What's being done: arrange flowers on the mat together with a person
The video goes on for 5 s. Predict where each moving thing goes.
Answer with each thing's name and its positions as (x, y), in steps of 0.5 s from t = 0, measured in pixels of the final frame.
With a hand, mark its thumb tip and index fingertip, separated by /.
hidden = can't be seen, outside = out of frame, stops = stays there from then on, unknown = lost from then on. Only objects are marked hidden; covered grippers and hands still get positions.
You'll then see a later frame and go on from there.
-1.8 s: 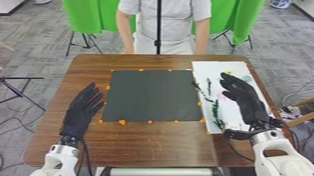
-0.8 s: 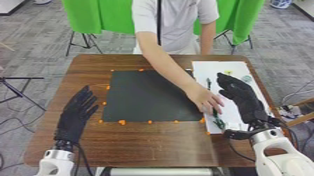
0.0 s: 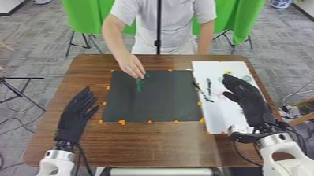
green leafy sprig: (141, 82) (130, 99) (125, 106) stops
right robot hand: (223, 93)/(223, 82) (219, 91)/(219, 80) (216, 92)/(217, 80) (215, 94)/(215, 82) (213, 96)/(213, 82) (212, 99)/(210, 81) (215, 102)/(215, 82) (239, 106)/(249, 93) (258, 111)/(275, 103) (257, 118)/(271, 109) (257, 118)/(269, 111)
human hand: (145, 73)/(143, 78) (135, 93)/(132, 98) (131, 101)/(127, 106) (131, 95)/(124, 97) outside outside outside outside outside outside outside

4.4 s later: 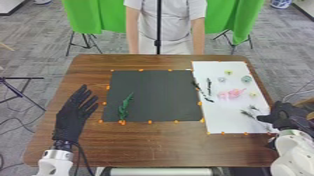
branched sprig with olive buds: (255, 117) (255, 117) (255, 115) (248, 113) (213, 112) (177, 110) (148, 109) stops
left robot hand: (98, 104)/(97, 97) (98, 104)/(98, 97) (98, 104)/(97, 97) (98, 105)/(97, 98) (98, 105)/(98, 98) (99, 105)/(98, 98) (100, 105)/(100, 98) (103, 104)/(102, 97) (103, 104)/(103, 97) (98, 105)/(97, 98) (91, 107)/(90, 99)
right robot hand: (257, 118)/(271, 109) (258, 118)/(269, 111) (256, 116)/(265, 111) (248, 115)/(255, 110) (214, 114)/(217, 108) (179, 113)/(180, 107) (150, 112)/(149, 105) (147, 110)/(147, 102) (143, 106)/(148, 95) (170, 95)/(170, 81) (205, 83)/(198, 64)

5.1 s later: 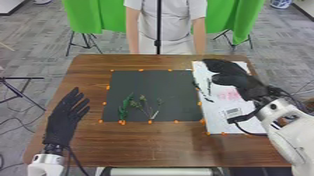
dark green forked sprig: (203, 90) (203, 90) (203, 90) (200, 92) (185, 100) (174, 106) stops
right robot hand: (212, 80)/(203, 61) (235, 87)/(237, 79) (230, 91)/(231, 83) (229, 93)/(230, 85) (225, 93)/(226, 85) (223, 93)/(223, 85) (223, 93)/(223, 85) (223, 93)/(223, 85) (222, 94)/(222, 85) (221, 96)/(222, 84) (220, 98)/(221, 83)
human hand: outside outside (153, 52)/(151, 58) (196, 83)/(193, 89) (180, 91)/(177, 96) (171, 96)/(168, 100) (171, 97)/(167, 99) (152, 70)/(149, 74) outside outside outside

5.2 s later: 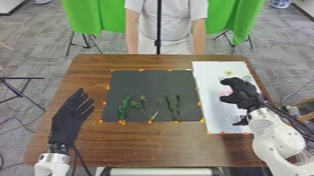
small pale pink flower: (222, 95) (222, 95) (222, 95) (200, 96) (162, 97) (124, 99) (105, 106) (106, 102) (110, 104) hidden (116, 106)
left robot hand: (94, 107)/(93, 100) (95, 107)/(94, 100) (95, 107)/(95, 100) (93, 106)/(92, 99) (88, 105)/(88, 98) (83, 104)/(83, 97) (84, 102)/(84, 94) (88, 99)/(89, 92) (89, 98)/(90, 91) (90, 100)/(90, 92) (88, 104)/(87, 96)
right robot hand: (220, 99)/(221, 82) (221, 98)/(222, 86) (221, 100)/(221, 90) (200, 101)/(198, 92) (164, 101)/(160, 93) (127, 102)/(121, 95) (108, 109)/(100, 101) (108, 105)/(100, 97) (111, 105)/(103, 96) (113, 99)/(105, 86) (139, 78)/(133, 61)

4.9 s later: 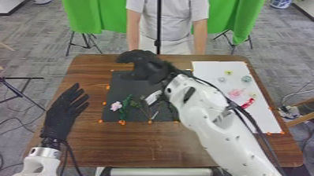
large pink flower: (236, 93) (236, 93) (236, 93) (236, 93) (223, 90) (191, 81) (161, 76) (140, 85) (128, 90) stops
right robot hand: (121, 77)/(116, 61) (202, 82)/(194, 67) (232, 87)/(231, 78) (227, 91)/(226, 84) (225, 93)/(224, 85) (224, 93)/(223, 85) (223, 92)/(222, 85) (222, 92)/(221, 85) (221, 92)/(221, 85) (230, 90)/(230, 78) (245, 88)/(245, 72)
human hand: outside outside outside (164, 55)/(161, 60) (198, 68)/(195, 74) (178, 68)/(176, 74) (158, 69)/(157, 75) (136, 72)/(134, 77) (127, 64)/(125, 68) (133, 51)/(130, 54) outside

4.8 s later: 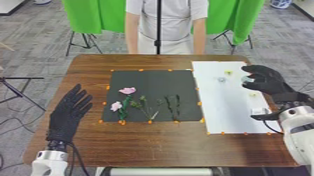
small pale yellow flower: (253, 95) (253, 95) (253, 95) (248, 92) (239, 88) (171, 91) (130, 95) (132, 98) (135, 98) (138, 99) (138, 99)
right robot hand: (242, 86)/(242, 68) (249, 90)/(249, 77) (255, 95)/(256, 86) (250, 95)/(250, 87) (241, 91)/(241, 83) (175, 93)/(171, 85) (134, 96)/(128, 88) (135, 99)/(127, 90) (138, 98)/(129, 88) (138, 92)/(131, 81) (191, 82)/(186, 71)

